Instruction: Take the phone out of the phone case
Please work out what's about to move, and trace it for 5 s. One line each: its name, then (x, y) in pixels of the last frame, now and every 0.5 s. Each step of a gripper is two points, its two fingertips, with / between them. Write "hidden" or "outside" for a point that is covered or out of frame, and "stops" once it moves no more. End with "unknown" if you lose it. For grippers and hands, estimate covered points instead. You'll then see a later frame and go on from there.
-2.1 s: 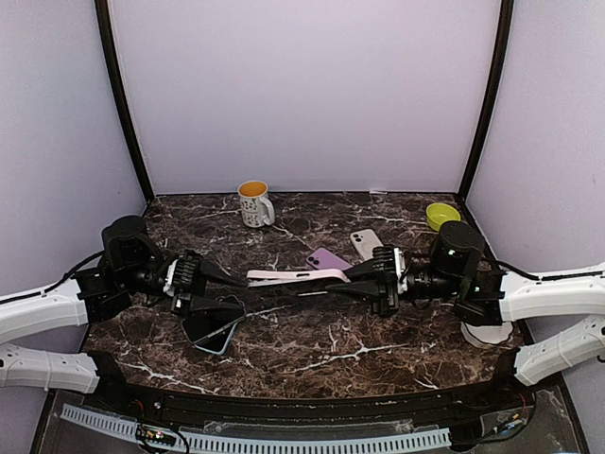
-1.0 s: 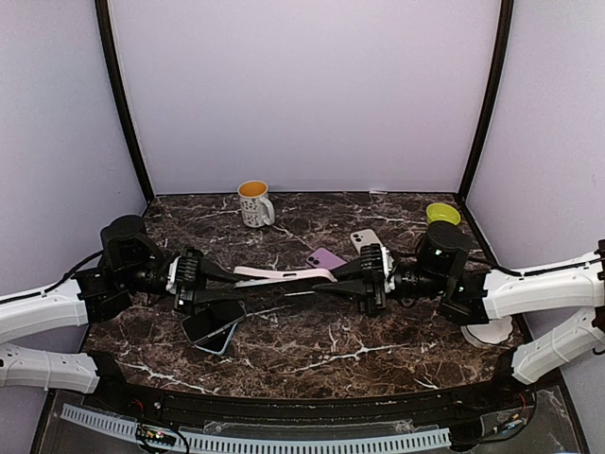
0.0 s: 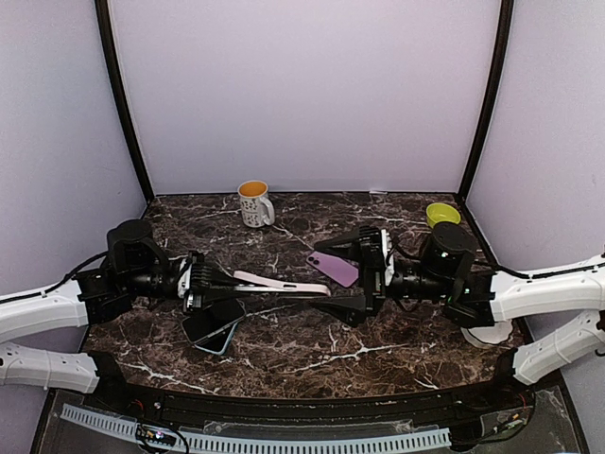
pink phone case: (282, 286) (284, 295) (285, 305) (286, 310) (286, 311) (286, 309) stops
light blue phone: (279, 290) (280, 300) (282, 310) (283, 315) (283, 316) (282, 314) stops
robot's left gripper: (250, 287)/(249, 293) (254, 299)/(254, 305) (257, 308)/(256, 313) (257, 309)/(256, 315) (258, 310)/(257, 315) (257, 306)/(256, 312) stops
robot's right gripper: (310, 303)/(315, 248) (321, 269)/(336, 233) (275, 261)/(299, 238) (251, 299)/(268, 276) (251, 306)/(261, 293) (254, 305)/(260, 297) (256, 301)/(259, 296) (255, 300)/(262, 290) (251, 301)/(259, 290) (252, 303)/(256, 296) (256, 302)/(259, 298)

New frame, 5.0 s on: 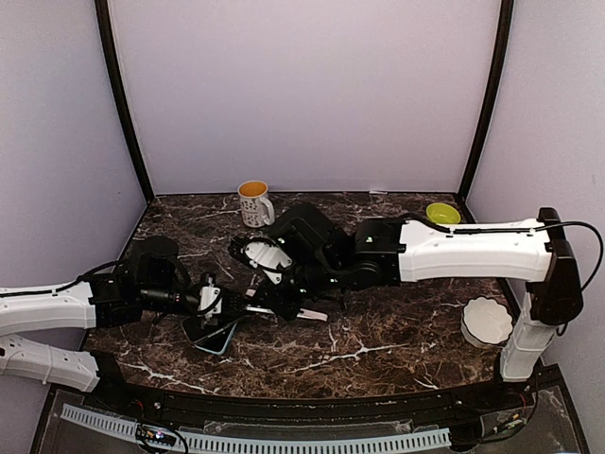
pink phone case: (286, 305) (287, 304) (295, 304) (313, 307) (365, 313) (380, 316) (352, 299) (341, 292) (336, 297) (331, 302) (328, 315)
light blue phone: (279, 311) (278, 309) (275, 307) (273, 302) (269, 283) (267, 274) stops
robot's left gripper: (254, 302)/(253, 308) (253, 300)/(253, 305) (253, 295)/(253, 300) (252, 294)/(252, 299) (244, 274)/(245, 279) (243, 272)/(244, 278) stops
robot's right gripper: (256, 302)/(259, 297) (257, 299)/(260, 295) (263, 298)/(266, 294) (282, 302)/(285, 298) (359, 299)/(362, 296) (357, 295)/(361, 293) (332, 282)/(336, 279) (322, 278)/(325, 276) (317, 283)/(321, 280) (312, 285)/(321, 279) (317, 284)/(338, 268)

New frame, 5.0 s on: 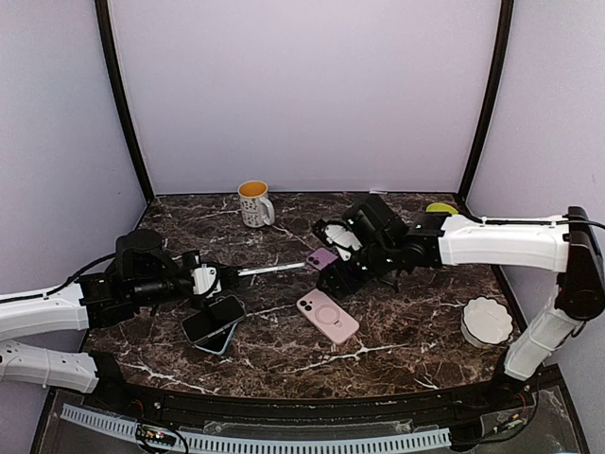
light blue phone: (265, 270) (269, 278) (273, 286) (271, 289) (279, 284) (288, 278) (291, 273) (274, 264) (271, 266) stops
robot's left gripper: (241, 269)/(242, 274) (246, 276)/(247, 281) (251, 284)/(251, 289) (252, 286)/(252, 292) (251, 288)/(252, 294) (250, 261)/(253, 301) (230, 223)/(246, 267) (201, 198)/(227, 235) (196, 194)/(222, 230) stops
robot's right gripper: (319, 286)/(340, 269) (334, 312)/(347, 272) (314, 307)/(320, 266) (302, 293)/(304, 276) (302, 295)/(302, 291) (308, 286)/(309, 283) (311, 279)/(312, 276) (289, 270)/(290, 268) (285, 274)/(286, 272) (283, 272)/(284, 270) (279, 279)/(282, 273)

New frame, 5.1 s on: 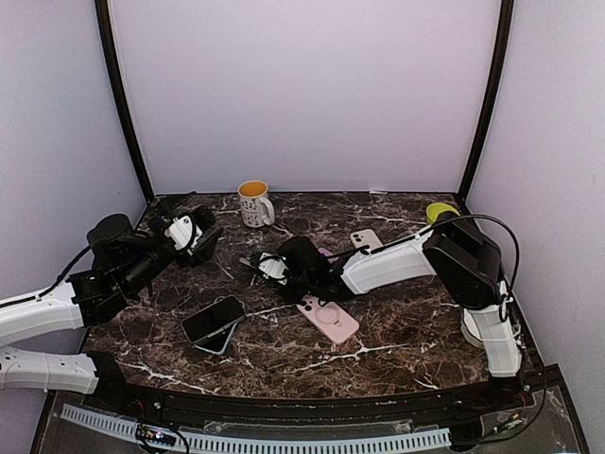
black phone in clear case: (214, 319) (214, 319) (214, 319) (214, 319) (214, 319) (214, 319) (214, 319) (214, 316) (214, 309) (215, 302) (234, 274)
robot's left gripper: (193, 194)/(220, 228) (196, 195)/(222, 230) (210, 209)/(232, 249) (212, 231)/(227, 272) (203, 275)/(214, 309) (205, 295)/(219, 323) (206, 303)/(221, 329) (209, 310)/(223, 333) (208, 310)/(221, 331) (209, 293)/(222, 315) (226, 261)/(237, 288)
robot's right gripper: (278, 281)/(282, 273) (278, 296)/(285, 279) (287, 299)/(301, 272) (305, 289)/(328, 256) (325, 291)/(350, 258) (332, 299)/(356, 266) (332, 299)/(357, 267) (332, 300)/(356, 268) (332, 301)/(356, 268) (332, 285)/(362, 259) (322, 255)/(356, 239)

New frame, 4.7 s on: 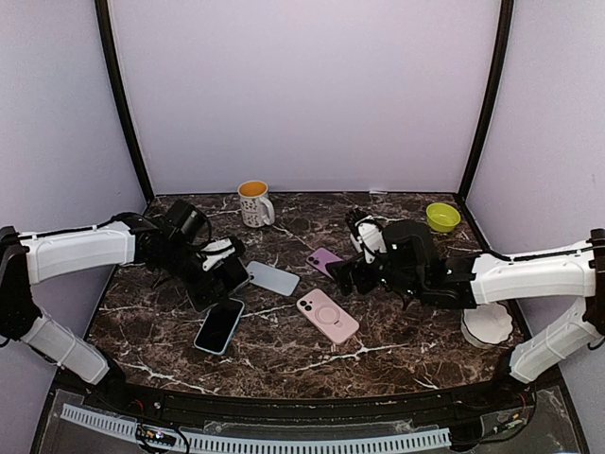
black phone in clear case: (218, 283) (249, 266) (256, 253) (254, 247) (252, 247) (252, 250) (252, 256) (282, 250) (320, 233) (312, 271) (299, 302)
robot's left gripper: (214, 274)/(226, 298) (247, 252)/(256, 281) (260, 237)/(270, 269) (255, 232)/(268, 263) (253, 231)/(266, 262) (252, 233)/(265, 264) (245, 225)/(261, 265) (236, 220)/(253, 262) (234, 223)/(249, 265) (247, 244)/(251, 286) (256, 289)/(250, 316)
robot's right gripper: (328, 266)/(362, 245) (318, 251)/(351, 237) (304, 250)/(333, 241) (276, 237)/(298, 238) (266, 239)/(278, 240) (268, 244)/(272, 244) (265, 249)/(268, 249) (296, 246)/(299, 245) (333, 232)/(336, 229) (330, 272)/(331, 266) (329, 304)/(327, 297)

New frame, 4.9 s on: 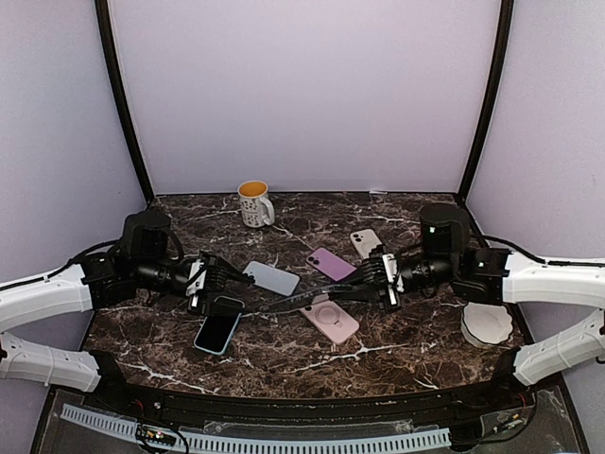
black phone in clear case: (302, 300) (290, 307) (287, 312) (289, 319) (299, 334) (302, 345) (301, 353) (298, 359) (296, 365) (297, 362) (300, 358)
robot's left gripper: (254, 283)/(249, 311) (258, 301)/(251, 324) (260, 314)/(253, 333) (261, 323)/(255, 337) (266, 342)/(259, 355) (267, 353)/(261, 364) (265, 362)/(259, 372) (262, 367)/(256, 376) (258, 373)/(253, 380) (261, 365)/(253, 377) (266, 303)/(263, 319)
robot's right gripper: (330, 298)/(329, 291) (325, 306)/(323, 299) (320, 307)/(318, 300) (319, 314)/(316, 307) (323, 329)/(321, 323) (324, 339)/(321, 333) (320, 350)/(316, 344) (316, 355)/(313, 349) (312, 361)/(308, 355) (311, 361)/(307, 355) (322, 368)/(319, 362)

